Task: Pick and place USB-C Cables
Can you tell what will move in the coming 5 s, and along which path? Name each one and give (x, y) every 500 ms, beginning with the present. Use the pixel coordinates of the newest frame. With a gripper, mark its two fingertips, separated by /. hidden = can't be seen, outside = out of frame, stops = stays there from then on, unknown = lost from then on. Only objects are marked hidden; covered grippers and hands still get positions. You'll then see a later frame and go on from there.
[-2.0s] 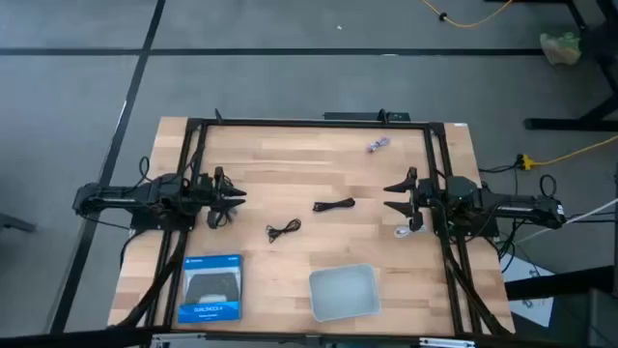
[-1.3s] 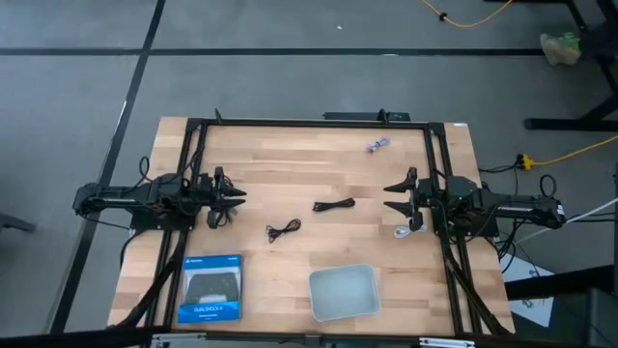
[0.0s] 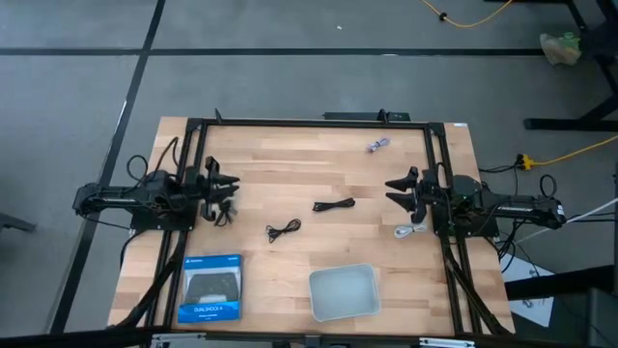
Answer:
long black cable bundle: (334, 205) (334, 205) (334, 205) (334, 205) (334, 205) (334, 205) (334, 205) (334, 202) (331, 202) (337, 231) (352, 276)
robot's left gripper: (240, 179)/(240, 184) (239, 181)/(238, 187) (247, 185)/(247, 190) stops
robot's right gripper: (386, 194)/(385, 184) (406, 192)/(399, 181) (408, 189)/(402, 175) (374, 190)/(374, 178) (363, 200)/(365, 188) (349, 207)/(349, 195) (344, 210)/(344, 197) (345, 210)/(346, 202) (340, 198)/(341, 197) (356, 254)/(355, 252) (361, 286)/(359, 280)

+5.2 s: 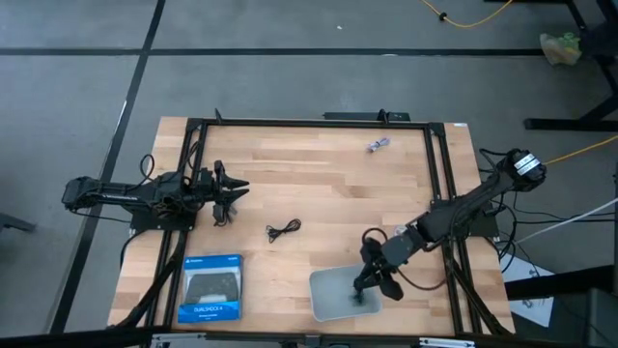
long black cable bundle: (358, 294) (344, 296) stops
white cable bundle: (410, 230) (410, 230) hidden hidden hidden hidden hidden hidden hidden (363, 267) (353, 284)
robot's right gripper: (361, 287)/(359, 281) (360, 285)/(358, 278) (363, 253)/(364, 246) (369, 265)/(369, 258) (372, 270)/(371, 263) (392, 230)/(394, 223) (408, 228)/(409, 221) (416, 235)/(416, 228) (401, 227)/(401, 225) (362, 271)/(361, 269) (360, 299)/(355, 286)

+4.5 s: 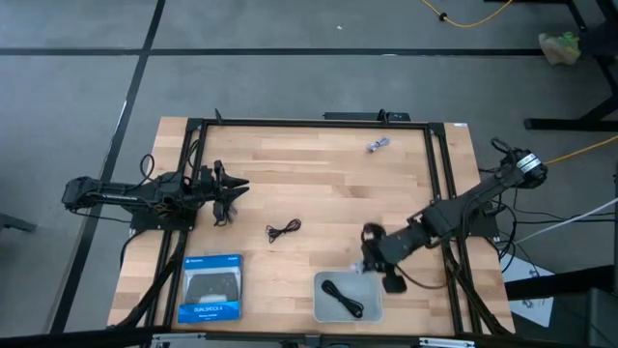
white cable bundle: (363, 267) (353, 284) (342, 301) stops
robot's right gripper: (362, 271)/(361, 269) (360, 299)/(355, 286) (348, 216)/(351, 202) (380, 128)/(389, 118) (384, 104)/(394, 94) (375, 104)/(383, 97) (379, 141)/(383, 133) (381, 151)/(382, 142) (381, 152)/(382, 143) (389, 149)/(389, 149) (400, 150)/(400, 150)

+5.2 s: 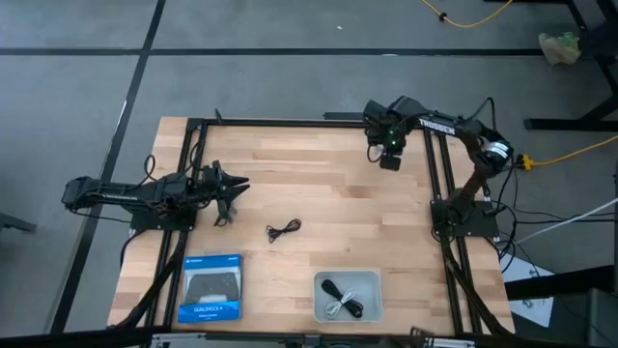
lavender cable bundle: (380, 149) (371, 196) (362, 244) (353, 291) (349, 300) stops
robot's right gripper: (394, 155)/(394, 155) (376, 204)/(376, 204) (370, 267)/(370, 267) (368, 293)/(367, 291) (362, 288)/(361, 284) (331, 215)/(331, 210) (284, 219)/(283, 214) (283, 228)/(282, 223) (284, 234)/(281, 223) (291, 232)/(289, 221) (293, 222)/(293, 220)

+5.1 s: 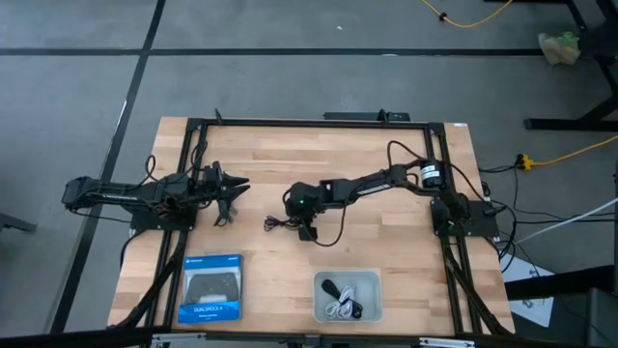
looped black cable bundle: (282, 224) (298, 216) (332, 272) (350, 282) (354, 284) stops
robot's right gripper: (292, 220)/(291, 220) (311, 213)/(311, 213) (348, 269)/(348, 269) (366, 286)/(366, 282) (360, 284)/(361, 275) (358, 252)/(360, 244) (366, 241)/(366, 233) (378, 242)/(376, 234) (384, 239)/(381, 232) (381, 236)/(378, 230) (384, 232)/(382, 226)

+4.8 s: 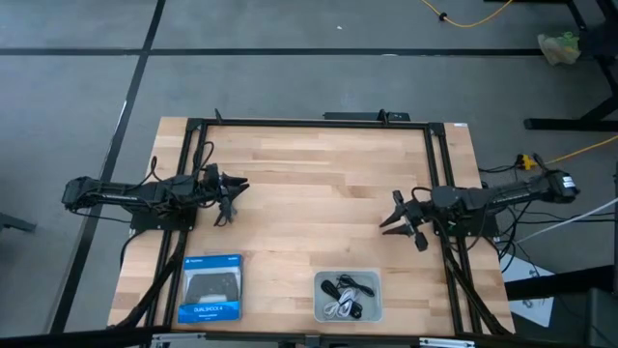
robot's left gripper: (248, 181)/(250, 185) (248, 181)/(250, 185) (248, 181)/(250, 185) (248, 181)/(250, 185) (248, 181)/(250, 185) (248, 181)/(250, 185) (236, 172)/(238, 176) (235, 187)/(239, 191) (233, 189)/(237, 192) (230, 188)/(234, 190) (224, 191)/(231, 194)
robot's right gripper: (382, 233)/(380, 227) (386, 227)/(383, 221) (385, 210)/(385, 203) (384, 209)/(384, 202) (386, 220)/(385, 213) stops

